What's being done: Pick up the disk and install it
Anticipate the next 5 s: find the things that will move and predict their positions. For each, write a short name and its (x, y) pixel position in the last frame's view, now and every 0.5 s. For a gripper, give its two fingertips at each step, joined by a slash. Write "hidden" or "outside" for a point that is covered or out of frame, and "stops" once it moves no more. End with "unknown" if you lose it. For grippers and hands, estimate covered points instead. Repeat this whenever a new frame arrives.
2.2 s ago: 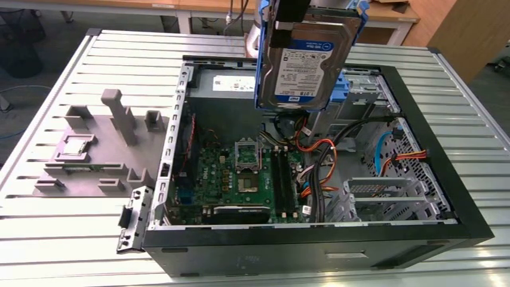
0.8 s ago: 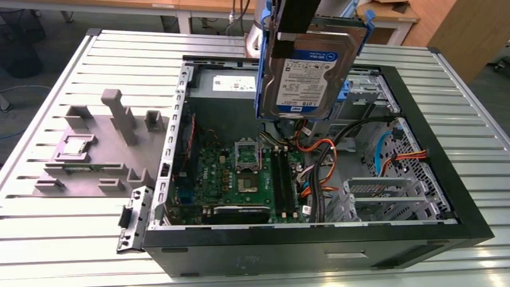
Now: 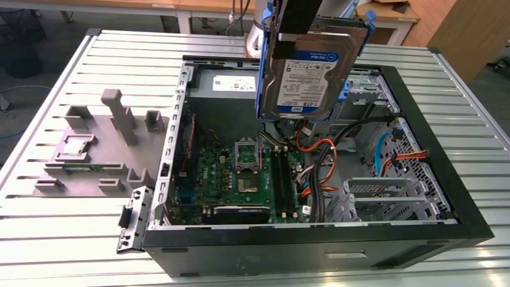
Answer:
hard disk in blue caddy: (305, 70) (308, 71) (314, 72) (316, 75) (320, 78) (324, 80) (327, 82) (328, 83) stops
gripper: (277, 45)/(279, 59) (280, 45)/(282, 59) (286, 46)/(288, 60) (287, 49)/(289, 63) (290, 53)/(292, 67) (297, 54)/(300, 68) (299, 55)/(302, 70) (300, 58)/(303, 73) stops

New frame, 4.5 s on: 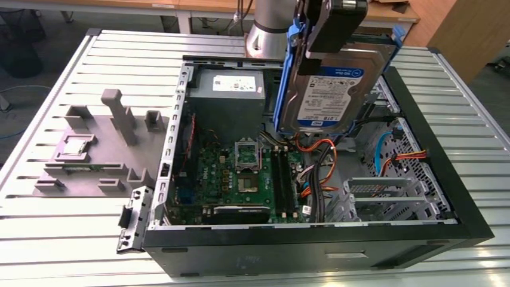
hard disk in blue caddy: (329, 85) (330, 86) (330, 87) (330, 87) (331, 89) (333, 96) (337, 98) (343, 99) (344, 99) stops
gripper: (300, 59)/(303, 74) (300, 60)/(304, 75) (301, 60)/(304, 76) (301, 60)/(304, 76) (301, 63)/(305, 78) (303, 69)/(307, 85) (305, 71)/(309, 88) (313, 72)/(317, 88) stops

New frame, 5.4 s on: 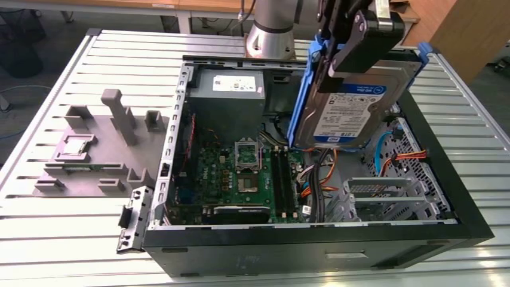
hard disk in blue caddy: (349, 102) (353, 105) (357, 108) (363, 112) (370, 113) (373, 113) (374, 114) (375, 115) (375, 117) (380, 119) (386, 122)
gripper: (319, 74)/(324, 91) (321, 77)/(326, 93) (324, 82)/(329, 99) (333, 84)/(338, 102) (342, 85)/(348, 103) (344, 86)/(350, 103) (345, 86)/(351, 103) (345, 86)/(351, 103) (346, 88)/(352, 106) (352, 92)/(359, 110) (362, 93)/(369, 112)

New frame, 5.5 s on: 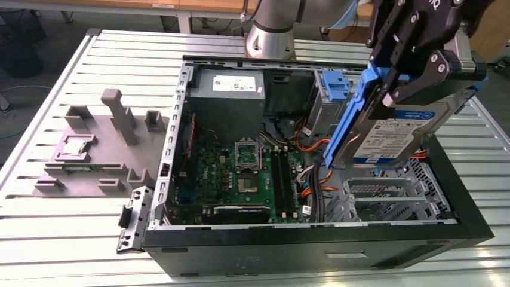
hard disk in blue caddy: (392, 124) (398, 129) (403, 134) (407, 137) (411, 140) (415, 143) (419, 144) (420, 147) (421, 150) (419, 153) (418, 155)
gripper: (366, 97)/(374, 115) (371, 101)/(379, 120) (379, 108)/(387, 126) (384, 113)/(393, 132) (390, 115)/(399, 134) (394, 117)/(403, 136) (398, 118)/(407, 137) (400, 121)/(409, 140) (400, 125)/(409, 144) (400, 128)/(409, 147) (399, 130)/(408, 149)

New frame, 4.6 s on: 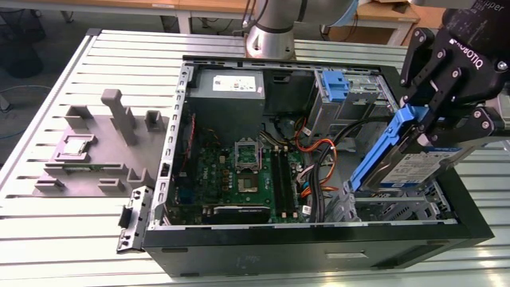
hard disk in blue caddy: (419, 154) (418, 155) (416, 157) (415, 158) (413, 161) (396, 177) (371, 203) stops
gripper: (400, 128)/(409, 147) (399, 130)/(408, 149) (397, 132)/(406, 151) (397, 134)/(405, 152) (396, 134)/(405, 153) (395, 130)/(407, 156) (394, 130)/(408, 158) (393, 138)/(402, 159) (392, 149)/(395, 157) (390, 157)/(390, 157) (387, 161)/(387, 161)

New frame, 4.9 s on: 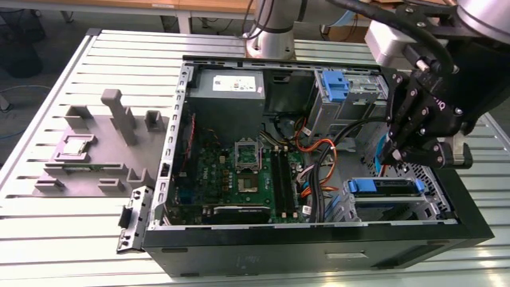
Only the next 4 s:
gripper: (388, 160)/(388, 161) (385, 164)/(385, 165) (382, 168)/(382, 168) stops

